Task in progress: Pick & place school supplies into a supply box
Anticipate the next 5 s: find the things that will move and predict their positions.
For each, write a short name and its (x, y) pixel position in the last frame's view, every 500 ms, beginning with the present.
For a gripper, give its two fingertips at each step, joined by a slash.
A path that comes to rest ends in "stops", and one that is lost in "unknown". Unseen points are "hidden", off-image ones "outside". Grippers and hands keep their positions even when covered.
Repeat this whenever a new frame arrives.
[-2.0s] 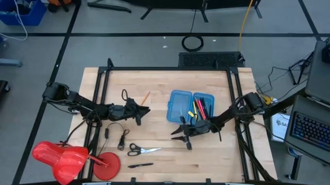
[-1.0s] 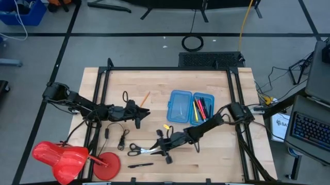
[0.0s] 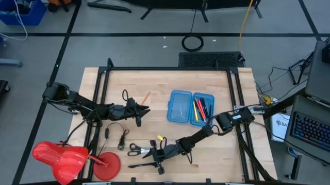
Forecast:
black pen: (141, 165) (141, 165) (141, 165) (141, 165) (141, 165) (140, 165) (140, 164) (140, 161) (141, 153) (155, 135) (177, 114)
robot's right gripper: (143, 164)/(142, 158) (144, 169)/(143, 161) (143, 171)/(142, 164) (143, 169)/(142, 161) (143, 166)/(142, 163) (143, 164)/(143, 163) (142, 164)/(142, 163) (141, 162)/(141, 161) (141, 158)/(141, 157) (154, 139)/(154, 138) (179, 111)/(179, 110)

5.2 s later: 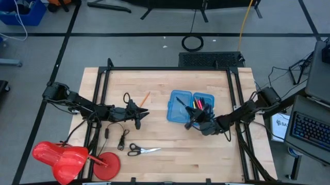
black pen: (186, 106) (192, 106) (197, 106) (199, 107) stops
robot's left gripper: (148, 110)/(149, 113) (148, 110)/(149, 113) (148, 110)/(149, 113) (148, 110)/(149, 113) (148, 110)/(149, 113) (148, 109)/(149, 112) (141, 106)/(143, 108) (137, 107)/(140, 109) stops
robot's right gripper: (185, 107)/(186, 107) (194, 106)/(194, 105) (197, 107)/(198, 107) (199, 108)/(200, 107) (197, 109)/(199, 108) (185, 114)/(186, 112) (186, 118)/(187, 116) stops

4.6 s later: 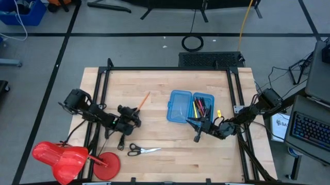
orange pencil: (143, 102) (143, 102) (143, 101) (144, 101) (144, 102) (144, 102) (147, 104) (150, 106) (153, 107) (167, 107) (177, 104)
robot's left gripper: (138, 108)/(140, 110) (136, 108)/(139, 109) (136, 108)/(136, 108) (137, 108)/(137, 109) (138, 109)/(139, 109) (139, 109)/(139, 110) (141, 110)/(142, 111) (143, 110)/(143, 111) (148, 112)/(148, 113) (160, 112)/(161, 112) (171, 107)/(171, 108)
robot's right gripper: (186, 120)/(187, 118) (186, 120)/(187, 118) (186, 120)/(187, 118) (186, 120)/(187, 118) (186, 120)/(187, 118) (186, 120)/(187, 118) (186, 120)/(187, 118) (186, 120)/(187, 118) (186, 120)/(187, 118) (189, 122)/(190, 120) (191, 124)/(192, 122)

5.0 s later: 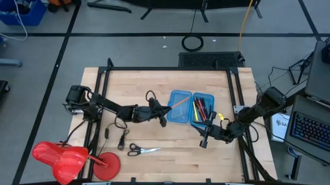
orange pencil: (177, 104) (179, 102) (195, 104) (196, 105) (196, 105) (196, 104) (198, 104) (199, 104) (203, 110) (207, 113) (207, 114)
robot's left gripper: (171, 107)/(171, 108) (174, 105)/(174, 105) (188, 106)/(189, 106) (190, 108)/(190, 109) (191, 107)/(191, 108) (192, 106)/(192, 107) (192, 106)/(192, 106) (192, 107)/(193, 107) (193, 107)/(193, 107) (193, 107)/(193, 108) (190, 110)/(190, 111)
robot's right gripper: (191, 124)/(192, 122) (194, 125)/(194, 122) (198, 127)/(199, 125) stops

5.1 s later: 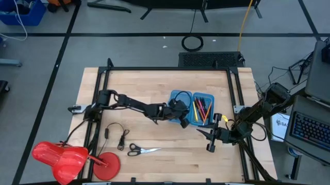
robot's left gripper: (189, 111)/(189, 111) (173, 113)/(174, 113) (159, 117)/(159, 118) (153, 121)/(153, 121) (145, 119)/(145, 120) (141, 117)/(141, 117) stops
robot's right gripper: (197, 128)/(198, 126) (195, 129)/(195, 127) (184, 132)/(184, 130) (166, 144)/(166, 141) (148, 152)/(148, 150) (140, 160)/(138, 155) (135, 159)/(133, 152) (133, 163)/(132, 157) (133, 159)/(132, 153) (134, 155)/(134, 153) (135, 156)/(135, 156)

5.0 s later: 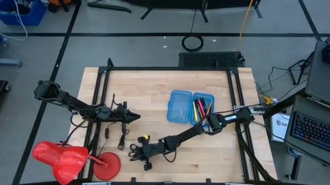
black-handled scissors: (143, 151) (144, 150) (145, 149) (146, 147) (146, 143) (151, 136) (160, 128) (163, 124) stops
robot's right gripper: (135, 156)/(135, 156) (135, 156)/(135, 156) (136, 154)/(136, 154) (136, 153)/(136, 153) (136, 149)/(136, 149) (139, 141)/(139, 141) (154, 128)/(154, 128) (159, 126)/(159, 126) (154, 132)/(155, 127) (151, 131)/(151, 125) (149, 132)/(150, 126)

